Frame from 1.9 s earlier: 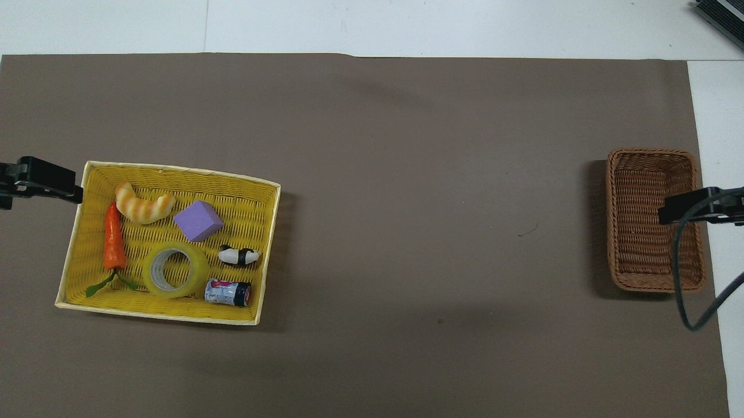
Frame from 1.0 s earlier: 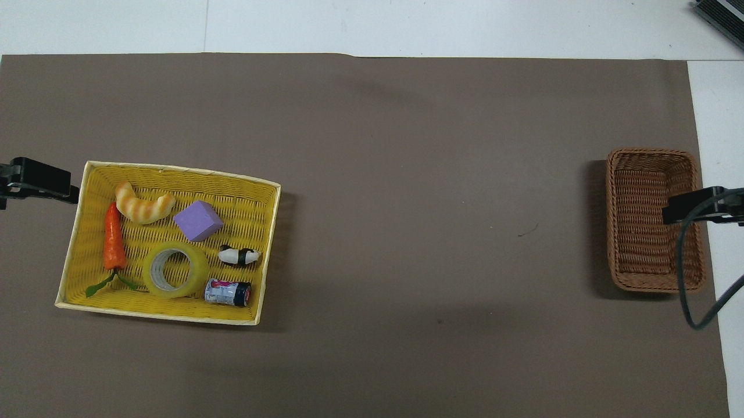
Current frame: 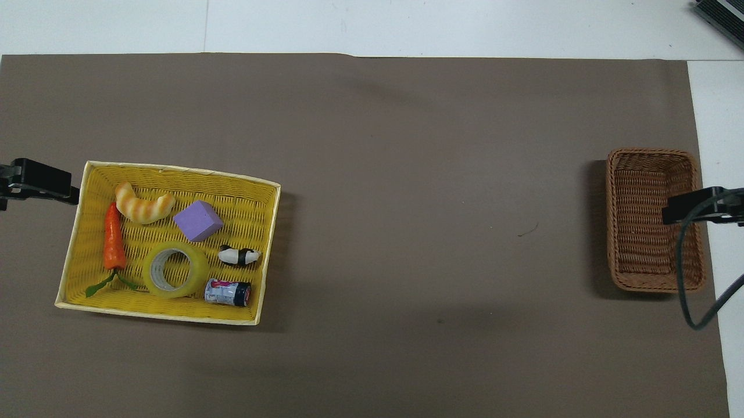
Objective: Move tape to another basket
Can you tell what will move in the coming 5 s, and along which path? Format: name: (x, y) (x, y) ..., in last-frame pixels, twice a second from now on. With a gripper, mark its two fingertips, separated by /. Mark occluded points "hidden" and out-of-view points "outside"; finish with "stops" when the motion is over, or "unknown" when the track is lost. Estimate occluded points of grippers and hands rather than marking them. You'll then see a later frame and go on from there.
yellow tape roll: (176, 269) (176, 269) (176, 269) (176, 269) (176, 269) (176, 269) (174, 263) (162, 241) (191, 225) (279, 227) (363, 239)
robot's left gripper: (70, 196)/(2, 202) (75, 200)/(7, 206) (95, 204)/(33, 209) (110, 218)/(57, 220) (141, 237)/(95, 236) (164, 265)/(124, 264) (159, 265)/(149, 265) (143, 242)/(133, 242) (162, 219)/(151, 218) (264, 226)/(254, 226) (347, 237)/(337, 236)
robot's right gripper: (739, 217)/(668, 216) (739, 217)/(668, 216) (738, 218)/(668, 216) (734, 209)/(664, 208) (723, 198)/(656, 196) (713, 193)/(648, 192) (697, 196)/(633, 196) (641, 205)/(585, 201) (567, 229)/(519, 222) (473, 241)/(430, 229) (401, 247)/(360, 236)

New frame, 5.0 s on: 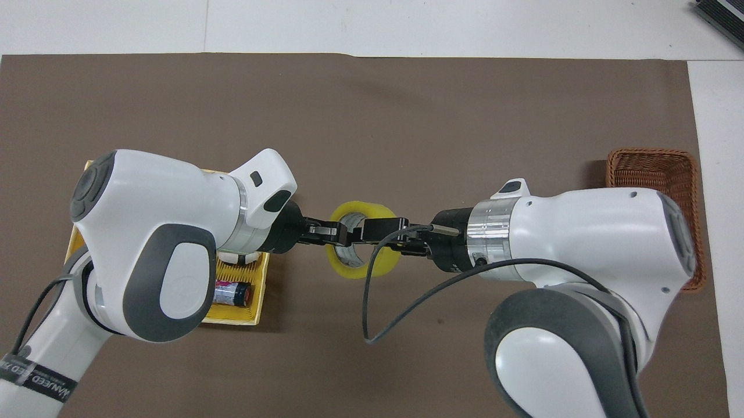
yellow tape roll: (363, 239) (387, 237) (388, 237) (410, 233) (515, 220) (624, 225) (691, 235) (681, 233) (672, 233) (661, 227) (655, 222)
robot's left gripper: (346, 236)/(337, 236) (371, 234)/(362, 234) (372, 234)/(363, 234) (379, 232)/(350, 231) (339, 213)/(302, 217) (255, 197)/(215, 199) (147, 176)/(96, 177) (88, 181)/(25, 184) (72, 186)/(5, 189) (79, 195)/(13, 198) (78, 194)/(12, 197)
robot's right gripper: (401, 247)/(359, 235) (423, 245)/(384, 239) (412, 244)/(389, 240) (432, 241)/(409, 235) (512, 225)/(512, 225) (629, 231)/(629, 231) (699, 240)/(698, 240) (681, 241)/(680, 241) (673, 241)/(672, 241) (656, 225)/(656, 225) (664, 219)/(653, 222)

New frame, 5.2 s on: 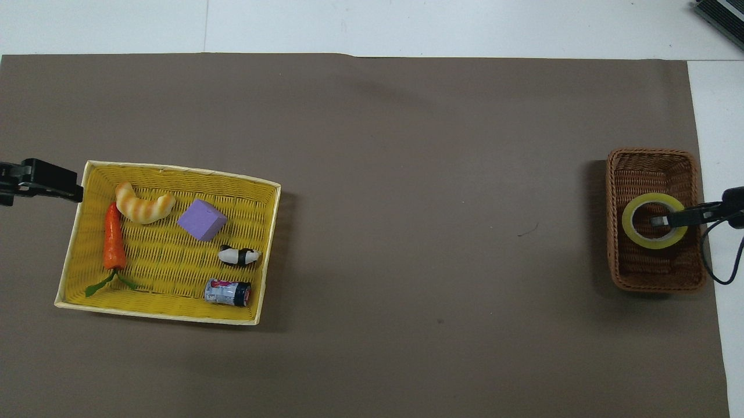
robot's right gripper: (670, 216)/(653, 221) (673, 186)/(650, 194) (677, 150)/(642, 162) (661, 142)/(611, 148) (655, 166)/(598, 160) (734, 205)/(664, 195) (719, 221)/(650, 210) (716, 233)/(648, 221) (714, 235)/(647, 228) (715, 234)/(647, 230) (728, 231)/(659, 225)

